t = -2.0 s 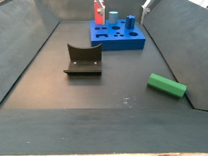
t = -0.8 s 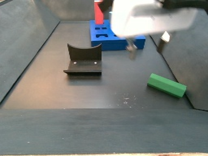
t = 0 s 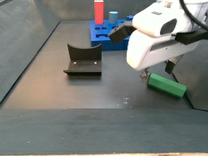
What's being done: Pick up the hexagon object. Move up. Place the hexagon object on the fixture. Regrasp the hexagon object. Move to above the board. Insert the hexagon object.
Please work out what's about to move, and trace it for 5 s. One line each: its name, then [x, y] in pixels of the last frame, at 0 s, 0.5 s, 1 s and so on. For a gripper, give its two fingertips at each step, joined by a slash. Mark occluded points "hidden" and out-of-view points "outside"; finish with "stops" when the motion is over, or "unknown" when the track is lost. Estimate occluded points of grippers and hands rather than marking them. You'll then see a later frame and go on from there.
green hexagonal peg: [167, 85] [167, 85] [167, 85] [167, 86] [167, 86] [167, 86] [167, 84] [169, 77] [171, 72] [174, 65] [177, 58]
gripper: [146, 83]/[166, 73] [146, 86]/[164, 75] [152, 89]/[169, 79] [149, 89]/[166, 80] [153, 88]/[161, 83] [155, 86]/[162, 82] [154, 85]/[162, 81] [157, 78]/[164, 74] [158, 73]/[166, 69] [160, 66]/[168, 62] [162, 60]/[171, 56]

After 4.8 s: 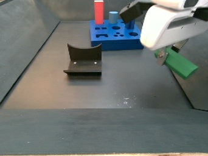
green hexagonal peg: [176, 61] [180, 54] [186, 43] [179, 27] [163, 14] [146, 6] [134, 6] [122, 12] [113, 15] [104, 16] [94, 17]
gripper: [161, 62]/[170, 59] [164, 55]/[173, 51] [169, 44]/[178, 41] [162, 27]/[173, 25] [145, 15]/[158, 15] [134, 9]/[146, 10] [123, 8]/[135, 9] [113, 12]/[125, 13] [105, 13]/[117, 14] [96, 13]/[108, 13] [86, 13]/[99, 14]

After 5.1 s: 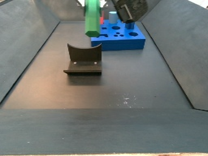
green hexagonal peg: [92, 17] [85, 17] [86, 31] [86, 50] [84, 55] stops
gripper: [85, 13]/[97, 14] [78, 13]/[91, 14] [79, 28]/[91, 27] [79, 47]/[90, 46] [79, 51]/[89, 51] [70, 44]/[94, 44] [67, 27]/[93, 27] [66, 11]/[93, 10] [68, 5]/[95, 3] [68, 6]/[95, 4] [68, 7]/[95, 4]

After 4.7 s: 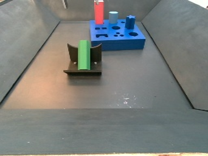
green hexagonal peg: [84, 55] [84, 55] [84, 55] [84, 55] [84, 55] [84, 55] [84, 55] [84, 54] [84, 47] [84, 41] [83, 21]
gripper: [68, 7]/[95, 4] [68, 7]/[96, 4] [68, 5]/[97, 4] [67, 4]/[97, 2] [71, 18]/[99, 15] [73, 37]/[99, 35] [74, 51]/[98, 49] [74, 52]/[97, 51] [80, 49]/[90, 48] [78, 35]/[91, 34] [77, 16]/[91, 15]

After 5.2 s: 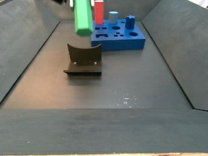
green hexagonal peg: [83, 14] hidden hidden hidden hidden hidden [128, 2] [129, 9] [130, 22] [133, 24] [135, 25]
gripper: [76, 5]/[91, 5] outside outside outside outside outside outside [125, 7]/[134, 7] [127, 18]/[136, 18] [132, 18]/[140, 19] [130, 23]/[139, 24]

